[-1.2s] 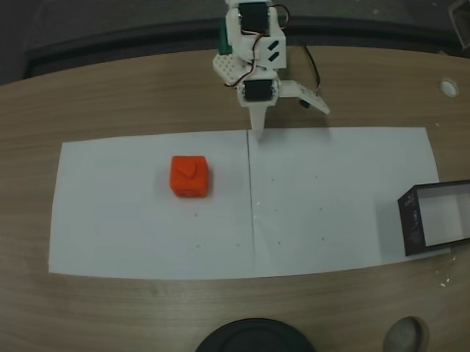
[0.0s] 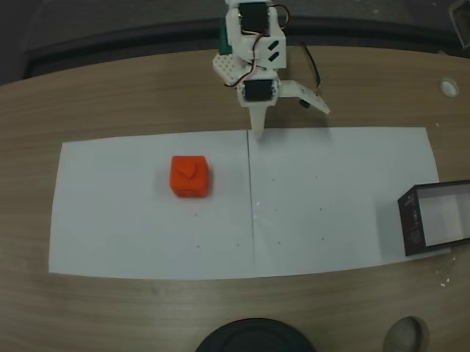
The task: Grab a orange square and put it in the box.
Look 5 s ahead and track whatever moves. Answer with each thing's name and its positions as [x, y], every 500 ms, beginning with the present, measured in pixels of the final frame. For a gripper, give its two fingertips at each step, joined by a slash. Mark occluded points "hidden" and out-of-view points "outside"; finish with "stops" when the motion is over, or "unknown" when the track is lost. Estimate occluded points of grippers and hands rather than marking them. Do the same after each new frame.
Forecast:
orange cube: [189, 176] [189, 176] [189, 176] [189, 176] [189, 176] [189, 176] [189, 176] [193, 173] [351, 128] [449, 116] [460, 154]
gripper: [260, 150]/[260, 150] [260, 150]/[260, 150] [236, 127]/[239, 131] [193, 145]/[211, 132] [193, 181]/[212, 149] [186, 179]/[205, 147] [188, 186]/[205, 154] [189, 194]/[198, 177] [298, 216]/[294, 198] outside outside

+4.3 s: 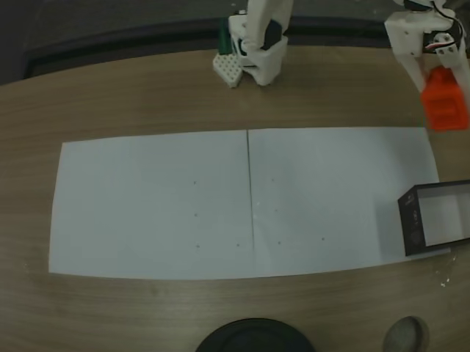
orange cube: [445, 100] [456, 138] [467, 176] [465, 191] [448, 220] [442, 222] stops
gripper: outside/[457, 109] outside outside outside outside [462, 209]/[461, 209] outside outside outside [251, 93]/[251, 93] [249, 159]/[249, 159]

